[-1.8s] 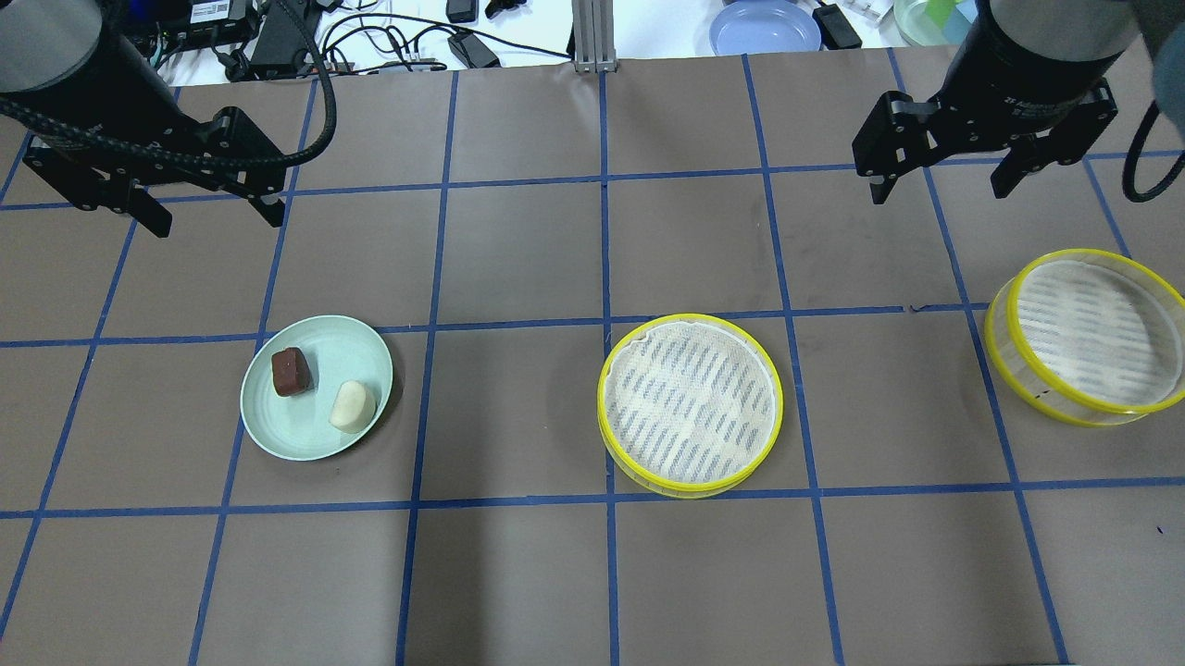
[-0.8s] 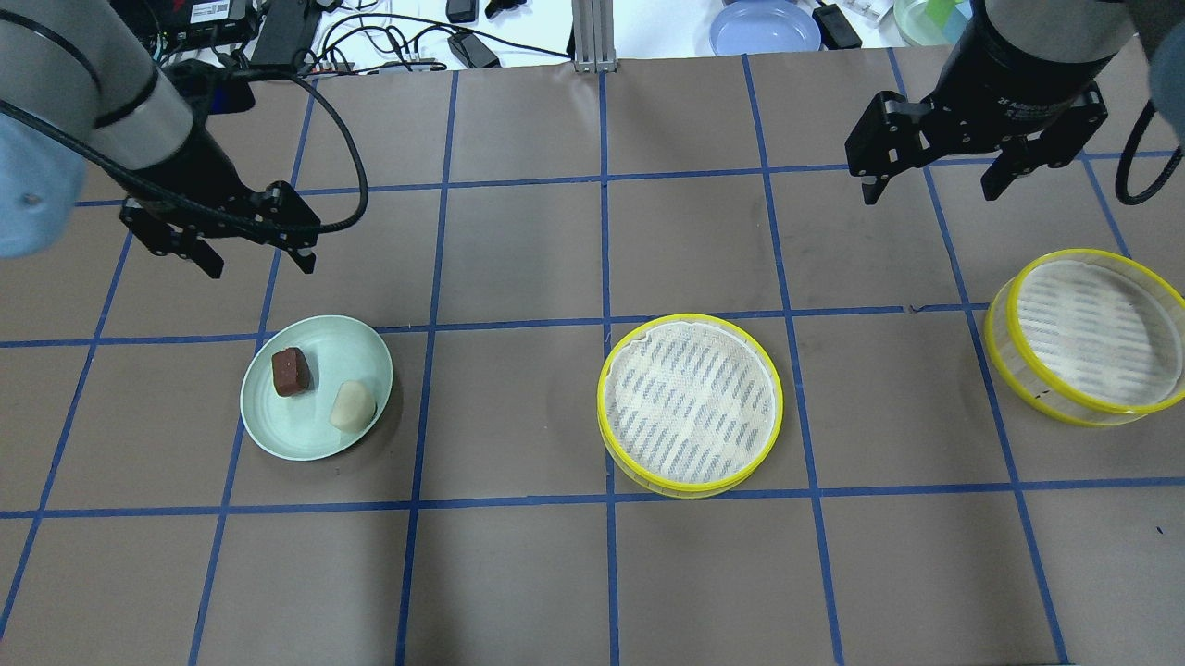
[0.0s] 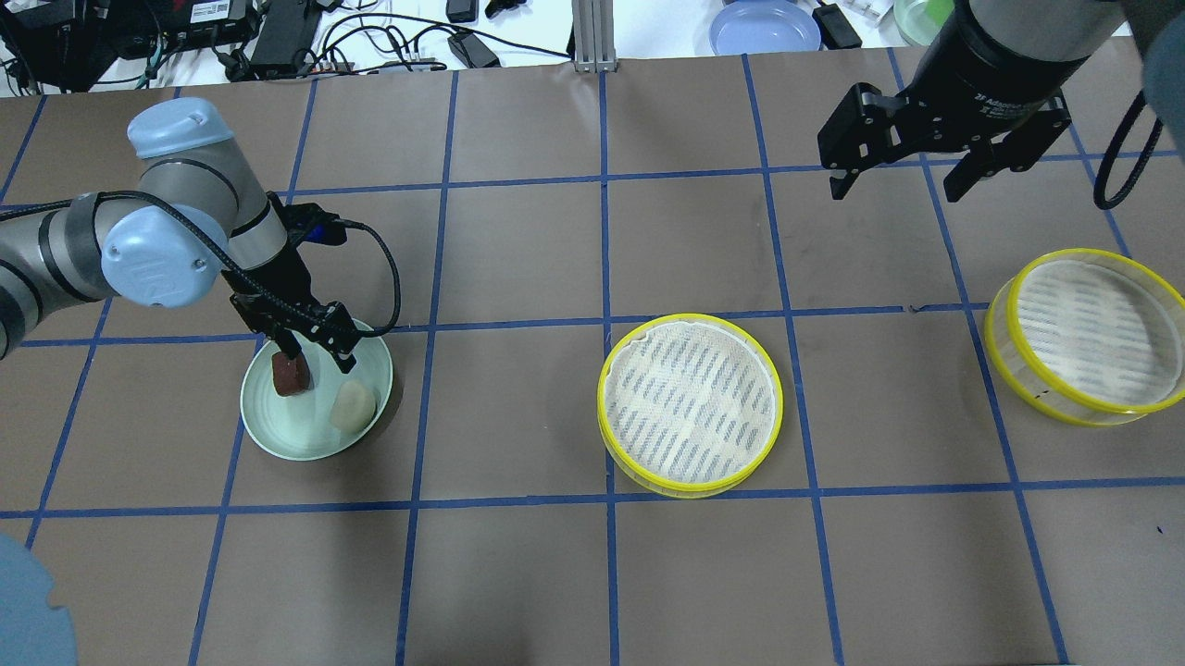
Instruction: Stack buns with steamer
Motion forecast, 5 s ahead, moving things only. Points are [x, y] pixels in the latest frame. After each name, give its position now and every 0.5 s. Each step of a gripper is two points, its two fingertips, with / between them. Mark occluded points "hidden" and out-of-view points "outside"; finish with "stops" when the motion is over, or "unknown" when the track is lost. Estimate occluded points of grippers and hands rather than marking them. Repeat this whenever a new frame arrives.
white bun: [352, 405] [352, 405] [351, 407] [346, 392] [372, 342] [497, 305] [673, 332] [695, 381] [669, 390] [642, 390] [642, 393]
yellow-rimmed steamer tray: [1089, 337] [1089, 337] [1089, 337] [1089, 337] [1089, 337] [1089, 337] [1089, 337] [1089, 337] [1099, 335] [1098, 325] [981, 309]
robot's left gripper: [299, 356]/[350, 367] [325, 374]/[372, 381] [336, 383]/[371, 388] [339, 384]/[342, 384] [336, 317]/[338, 316] [471, 286]/[473, 286] [659, 318]/[660, 318] [681, 369]/[682, 368] [657, 383]/[658, 383] [634, 379]/[655, 375] [535, 312]/[604, 301]
robot's right gripper: [838, 190]/[943, 193] [838, 187]/[942, 191] [850, 211]/[955, 216] [844, 244]/[941, 245] [873, 270]/[965, 268] [1024, 288]/[1109, 285] [1137, 318]/outside [1169, 330]/outside outside outside [1097, 290]/[1104, 289]

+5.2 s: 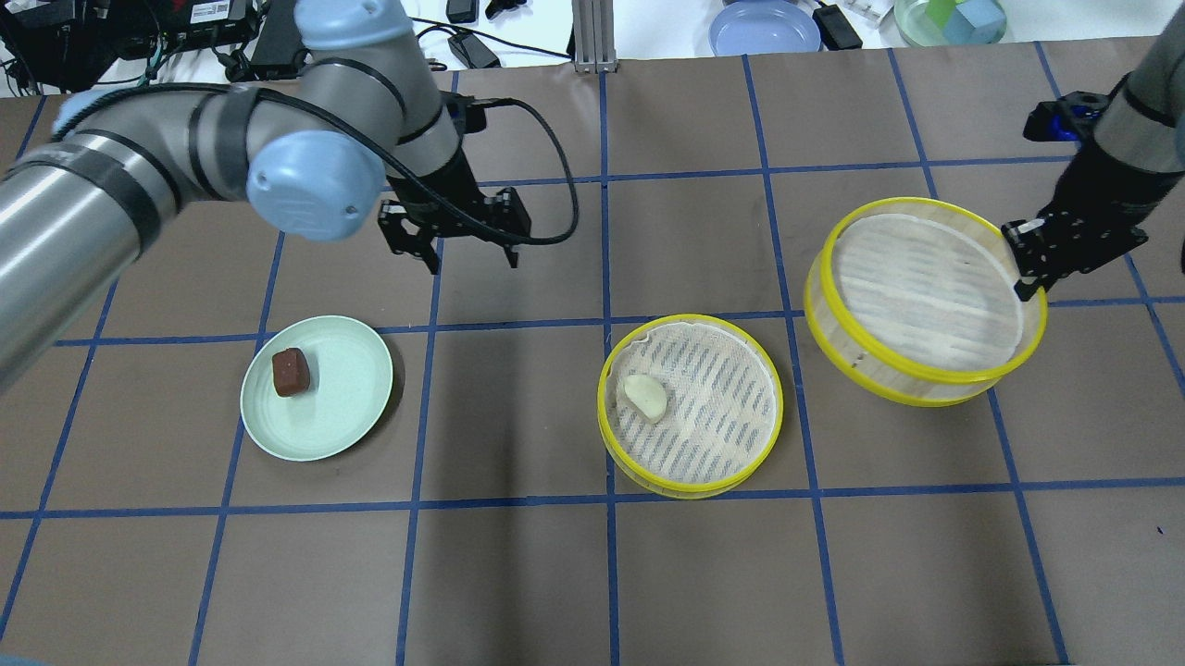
brown bun: [291, 372] [291, 372] [291, 372] [291, 372] [291, 372] [293, 359] [327, 328] [418, 288] [539, 287] [643, 350] [678, 385]
yellow-rimmed steamer tray: [924, 302] [762, 313] [700, 352] [699, 369] [697, 382] stops
robot's left gripper: [443, 271]/[515, 264] [299, 272]/[370, 274] [270, 336]/[337, 334] [247, 362]/[311, 352] [262, 368]/[317, 357] [286, 363]/[307, 359] [300, 306]/[311, 304] [370, 249]/[380, 247] [540, 268]/[550, 263] [643, 342]/[653, 339] [638, 372]/[680, 358]
robot's right gripper: [1024, 294]/[1031, 294] [856, 314]/[864, 314] [795, 353]/[803, 354] [791, 373]/[798, 373] [791, 378]/[798, 378] [790, 383]/[797, 383] [791, 391]/[799, 390] [768, 357]/[828, 356] [787, 219]/[889, 223] [814, 170]/[934, 176] [806, 150]/[925, 158]

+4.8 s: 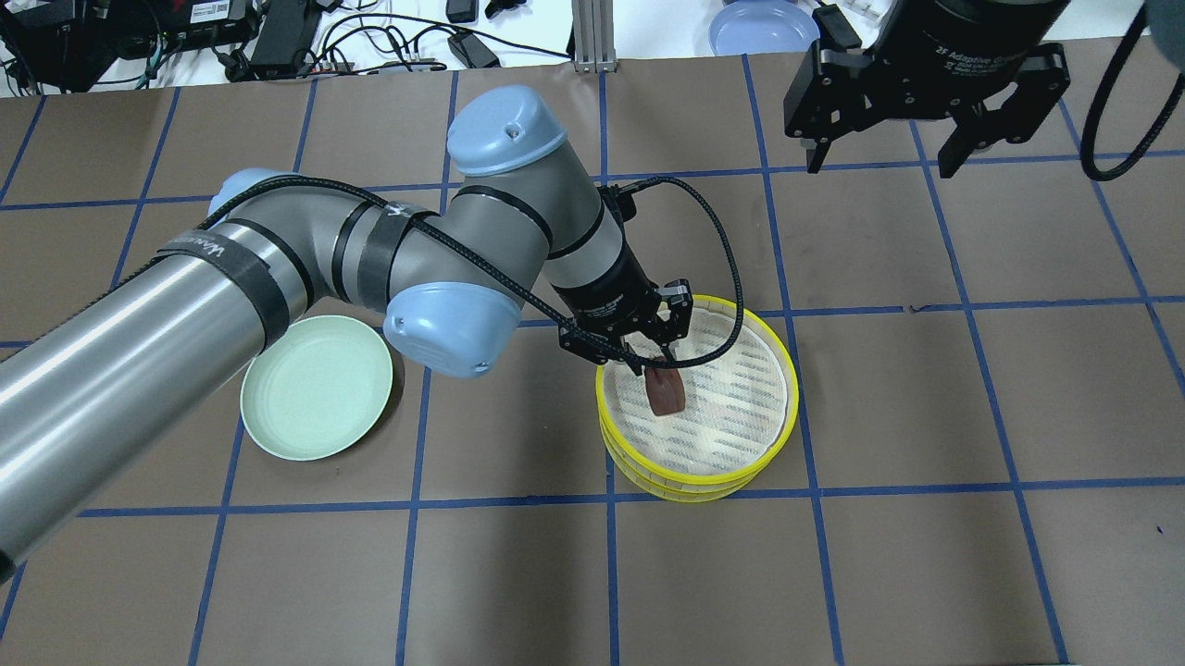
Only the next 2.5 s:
brown bun: [665, 388] [699, 379] [734, 369] stops
robot's left gripper: [646, 366]/[666, 360] [611, 358]/[685, 335] [470, 263]/[551, 255] [290, 184]/[385, 191] [216, 186]/[317, 185] [198, 188]/[299, 186]
robot's right gripper: [815, 162]/[935, 168] [805, 139]/[921, 150] [810, 140]/[926, 145] stops

